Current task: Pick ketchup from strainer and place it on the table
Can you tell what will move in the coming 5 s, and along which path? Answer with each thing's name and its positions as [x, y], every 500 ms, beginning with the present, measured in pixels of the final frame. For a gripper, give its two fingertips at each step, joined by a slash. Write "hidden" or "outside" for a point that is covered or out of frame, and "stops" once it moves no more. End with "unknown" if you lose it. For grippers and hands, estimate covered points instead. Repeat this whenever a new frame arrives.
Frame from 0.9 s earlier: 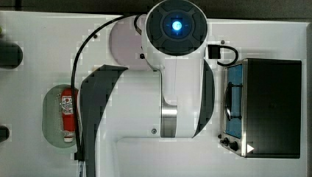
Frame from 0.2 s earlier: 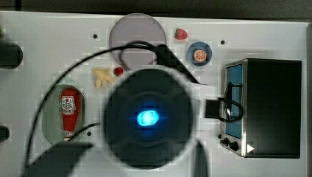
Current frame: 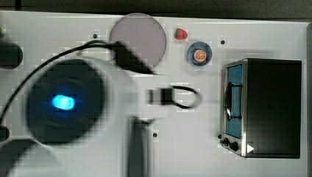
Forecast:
red ketchup bottle: hidden [70, 113] [70, 113] [70, 113] [70, 113] [70, 113] [71, 114] [71, 115] [56, 103] [62, 81] hidden
gripper: [142, 109]/[116, 85] [85, 115]/[58, 102] [58, 122]/[30, 115] [60, 124]/[35, 123] [73, 122]/[51, 122] [79, 119]/[58, 118] [75, 113]/[60, 112] [76, 119]/[61, 117] [52, 108]/[35, 102] [79, 80]/[60, 73] [166, 65]/[149, 59]

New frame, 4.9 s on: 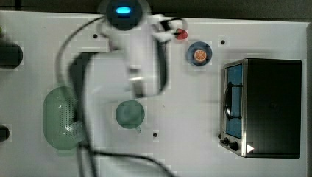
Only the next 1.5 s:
gripper: [147, 65]/[129, 59] [196, 73]/[181, 66] [181, 97]/[167, 91] [169, 99]/[154, 94]

